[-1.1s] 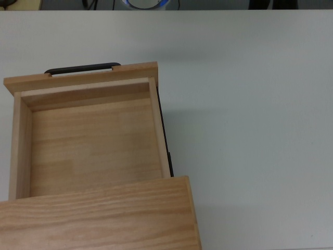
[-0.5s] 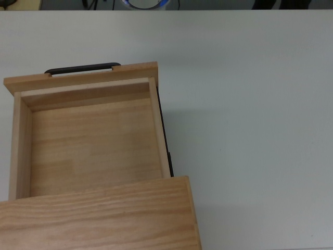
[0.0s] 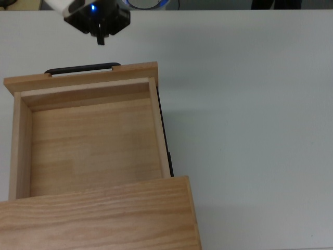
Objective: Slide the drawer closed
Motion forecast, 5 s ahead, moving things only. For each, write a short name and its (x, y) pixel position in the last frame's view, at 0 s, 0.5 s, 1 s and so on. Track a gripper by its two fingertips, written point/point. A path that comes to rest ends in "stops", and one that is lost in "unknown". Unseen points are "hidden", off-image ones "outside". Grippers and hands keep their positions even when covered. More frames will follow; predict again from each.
wooden drawer with black handle: (89, 137) (89, 139) (90, 155) (93, 198) (96, 232) (97, 243) (98, 246) stops
gripper: (101, 44)/(101, 44) (99, 65)/(99, 65) (98, 80)/(98, 80) (106, 132)/(107, 132) (103, 174)/(103, 174) (104, 189)/(104, 189) (104, 190)/(104, 190) (97, 167)/(98, 167) (103, 87)/(103, 87) (112, 37)/(113, 37) (99, 35)/(123, 37)

